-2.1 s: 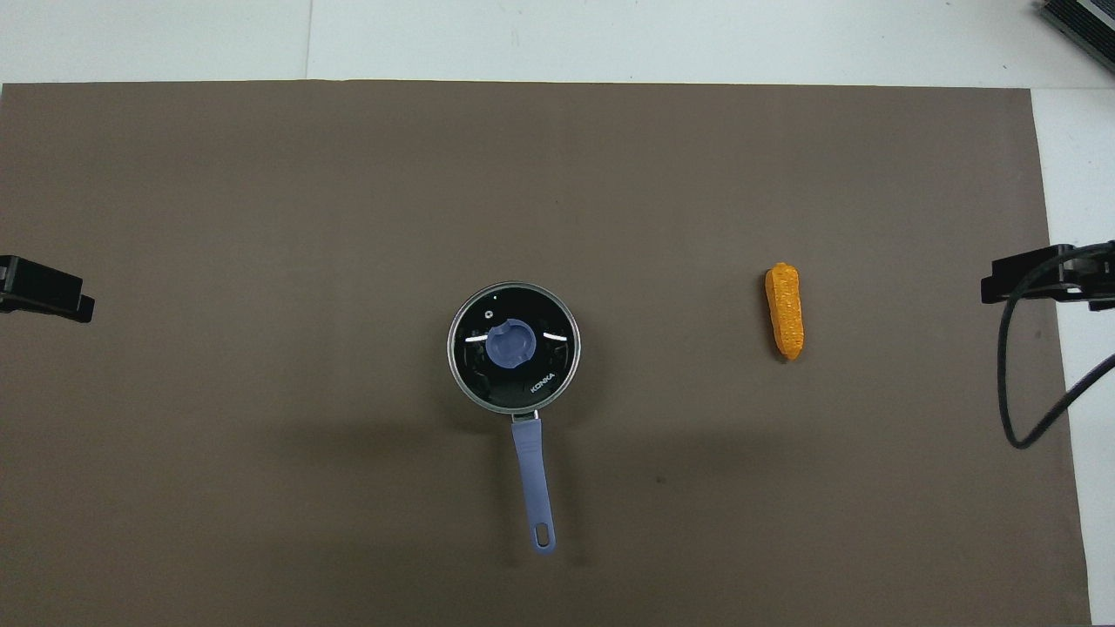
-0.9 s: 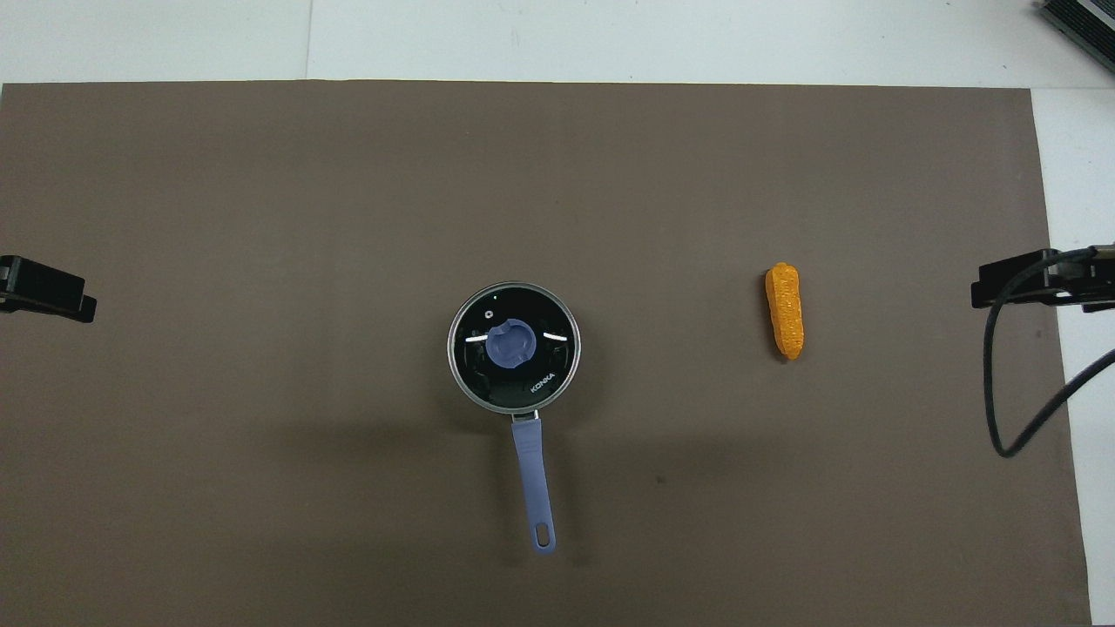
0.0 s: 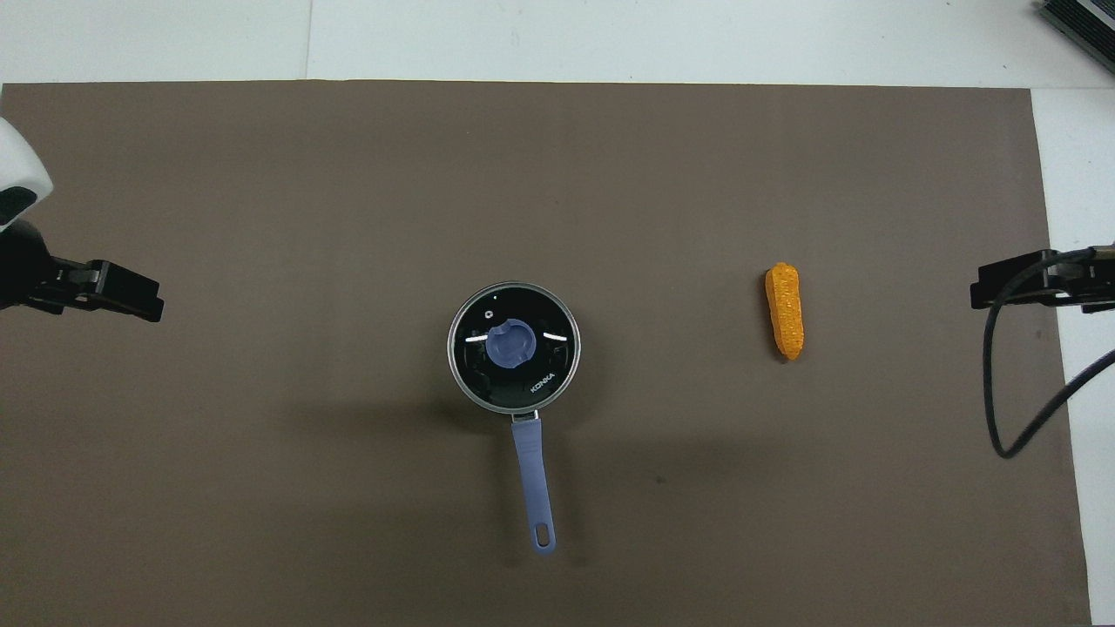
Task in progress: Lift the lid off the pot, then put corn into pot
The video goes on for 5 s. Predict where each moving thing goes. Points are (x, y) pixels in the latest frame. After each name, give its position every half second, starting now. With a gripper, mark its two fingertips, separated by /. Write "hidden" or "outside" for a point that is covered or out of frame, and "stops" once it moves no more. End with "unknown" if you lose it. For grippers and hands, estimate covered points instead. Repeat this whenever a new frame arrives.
orange corn cob: (784, 312) (784, 312) (784, 312) (784, 312) (784, 312) (784, 312) (782, 311) (769, 304) (749, 296) (729, 305) (727, 318)
robot's left gripper: (166, 309)/(75, 302) (255, 301)/(171, 293) (374, 303)/(294, 298) (479, 315)/(405, 321) (543, 323)/(472, 334) (542, 323)/(473, 334) (539, 328)/(472, 339) (538, 329)/(476, 341) (539, 331)/(481, 344) (529, 338)/(495, 346) (487, 313)/(454, 320)
robot's right gripper: (1084, 300)/(980, 296) (1080, 286)/(977, 282) (1019, 255)/(927, 251) (918, 252)/(843, 251) (857, 260)/(791, 267) (813, 272)/(754, 280) (792, 277)/(761, 280) (789, 275)/(764, 278) (756, 260)/(729, 260) (738, 274)/(709, 273) (706, 298)/(676, 298)

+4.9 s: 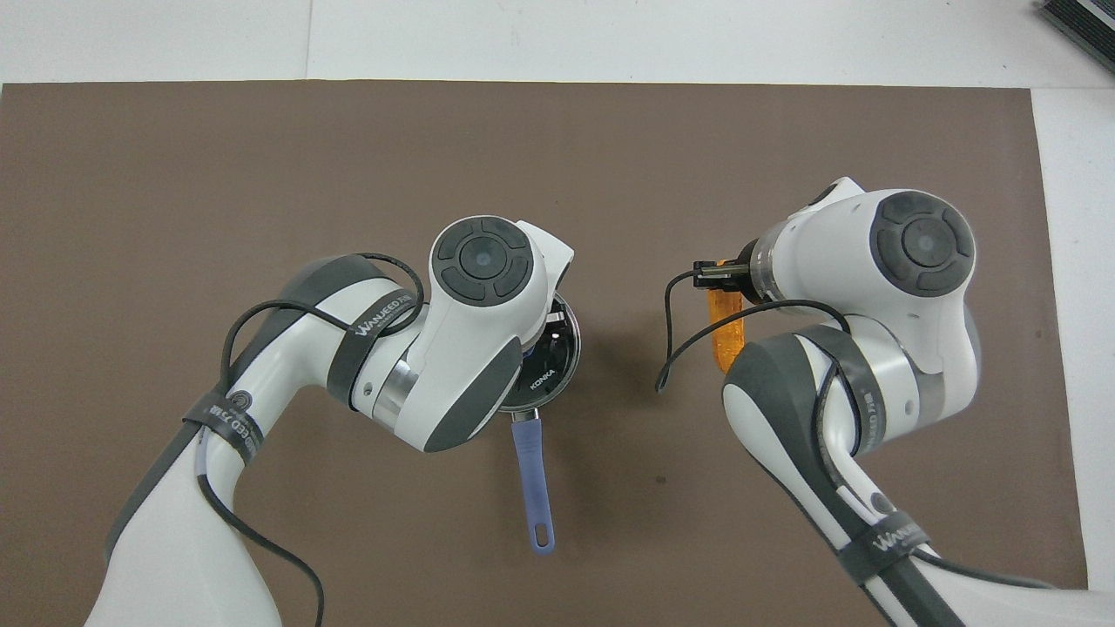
glass lid with blue knob: (512, 345) (404, 307) (258, 273) (202, 289) (193, 318) (201, 348) (209, 354) stops
orange corn cob: (727, 317) (654, 354) (559, 388) (519, 385) (508, 381) (514, 366) (521, 352) stops
robot's left gripper: (503, 320)/(471, 328) (369, 274)/(334, 276) (249, 268)/(216, 263) (201, 302)/(172, 295) (207, 348)/(179, 342) (220, 354)/(172, 343) (216, 329)/(154, 319) (207, 279)/(135, 282) (145, 265)/(59, 270) (101, 277)/(5, 284) (98, 296)/(1, 303)
robot's right gripper: (717, 294)/(686, 294) (637, 330)/(605, 330) (578, 336)/(548, 336) (520, 346)/(492, 346) (524, 333)/(496, 332) (533, 306)/(505, 306) (532, 316)/(506, 317) (536, 317)/(502, 320) (549, 303)/(483, 307) (653, 279)/(579, 273) (838, 257)/(756, 240)

